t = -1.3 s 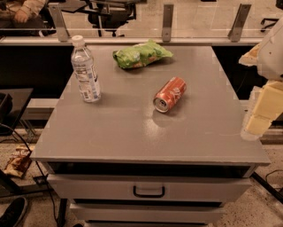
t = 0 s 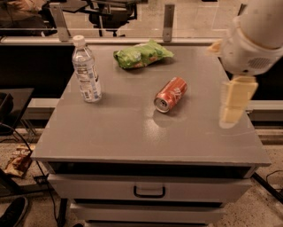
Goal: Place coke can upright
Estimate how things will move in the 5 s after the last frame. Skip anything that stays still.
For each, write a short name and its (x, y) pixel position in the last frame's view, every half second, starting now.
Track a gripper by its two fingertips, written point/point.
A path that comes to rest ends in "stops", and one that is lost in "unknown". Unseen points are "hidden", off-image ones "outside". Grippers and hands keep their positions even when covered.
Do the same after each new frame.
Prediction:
red coke can: (170, 94) (170, 94) (170, 94) (170, 94) (170, 94) (170, 94) (170, 94) (169, 93) (165, 87) (167, 82) (171, 78)
robot gripper: (208, 50)/(226, 126) (176, 54)/(210, 117) (156, 61)/(201, 111) (145, 69)/(196, 107) (143, 74)/(195, 106) (143, 81)/(190, 108) (152, 94)/(176, 108) (151, 91)/(172, 106) (148, 82)/(164, 99) (150, 75)/(162, 92) (156, 68)/(163, 86)

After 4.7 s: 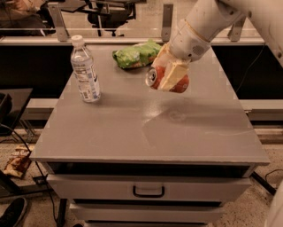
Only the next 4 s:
red coke can: (168, 80) (173, 78) (177, 78) (183, 79) (188, 80) (188, 83) (188, 85) (188, 87) (189, 89)
robot gripper: (151, 72)/(161, 89) (159, 67)/(165, 85) (168, 63)/(170, 83) (178, 63)/(177, 83) (187, 63)/(182, 82) (189, 66)/(182, 83) (192, 66)/(183, 88) (195, 65)/(184, 95) (198, 63)/(185, 102)

